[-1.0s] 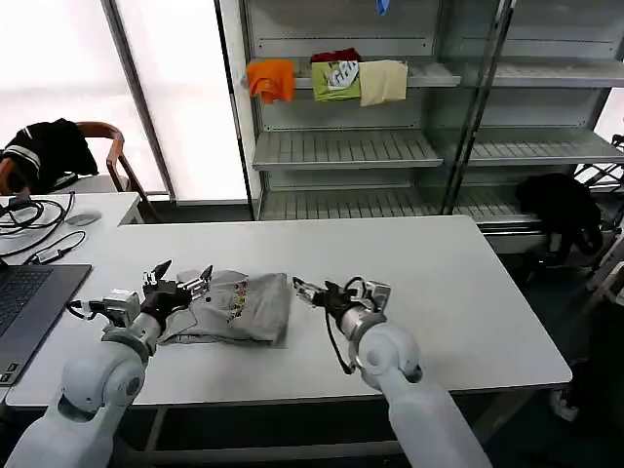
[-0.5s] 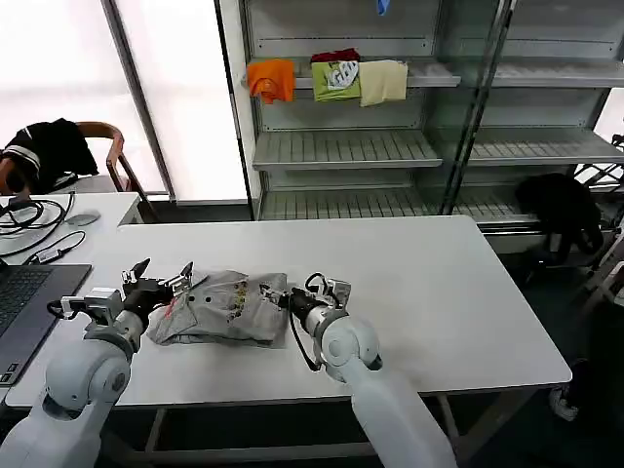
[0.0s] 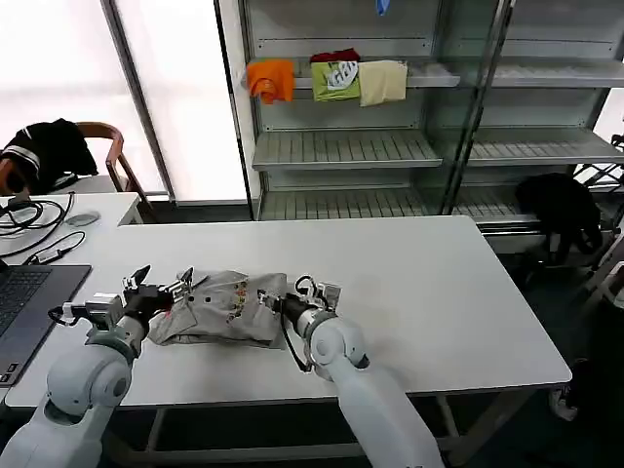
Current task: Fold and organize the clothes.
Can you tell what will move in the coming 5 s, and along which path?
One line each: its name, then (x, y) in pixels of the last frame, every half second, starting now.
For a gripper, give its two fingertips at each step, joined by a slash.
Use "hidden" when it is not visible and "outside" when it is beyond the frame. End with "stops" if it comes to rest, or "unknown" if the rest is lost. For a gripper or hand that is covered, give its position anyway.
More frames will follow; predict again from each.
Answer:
folded gray polo shirt: (224, 308) (227, 308) (253, 304) (305, 294) (338, 287) (343, 287) stops
robot's left gripper: (152, 265)/(188, 266) (153, 267)/(189, 269) (156, 269)/(191, 270) (163, 269)/(199, 270) (168, 271)/(204, 272) (173, 275)/(208, 276) (173, 277)/(208, 278) (177, 282)/(212, 283) (180, 286)/(214, 288) stops
robot's right gripper: (268, 289)/(278, 290) (275, 296)/(275, 296) (289, 286)/(289, 286) (345, 278)/(345, 278) (378, 268)/(406, 265) (376, 255)/(406, 247) (347, 274)/(378, 264) (349, 297)/(380, 291) (359, 307)/(390, 305) (365, 304)/(397, 304) (333, 257)/(366, 256)

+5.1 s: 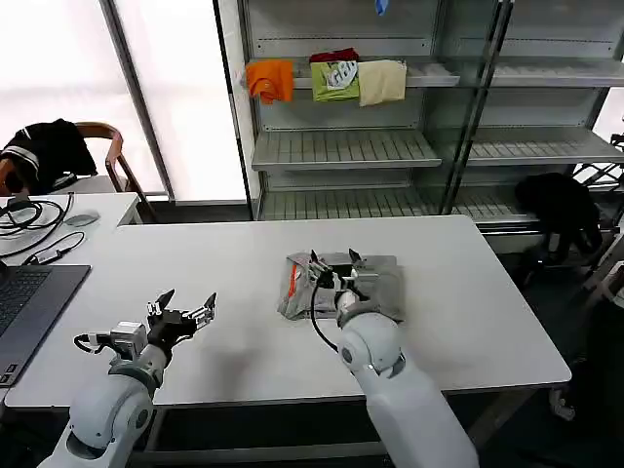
robot's left gripper: (177, 290)/(212, 292) (176, 292)/(211, 294) (177, 296)/(212, 298) (178, 297)/(213, 299) (185, 296)/(219, 298) (184, 299)/(219, 302) (184, 299)/(219, 302) (183, 296)/(219, 297) (190, 294)/(227, 293) (188, 295)/(225, 293) (186, 291)/(223, 290)
robot's right gripper: (322, 252)/(355, 250) (307, 237)/(338, 235) (314, 255)/(343, 252) (318, 263)/(346, 261) (342, 255)/(372, 254) (359, 257)/(388, 258) (364, 262)/(392, 264) (390, 234)/(423, 235) (437, 242)/(475, 241) (446, 252)/(485, 251) (444, 259)/(483, 258)

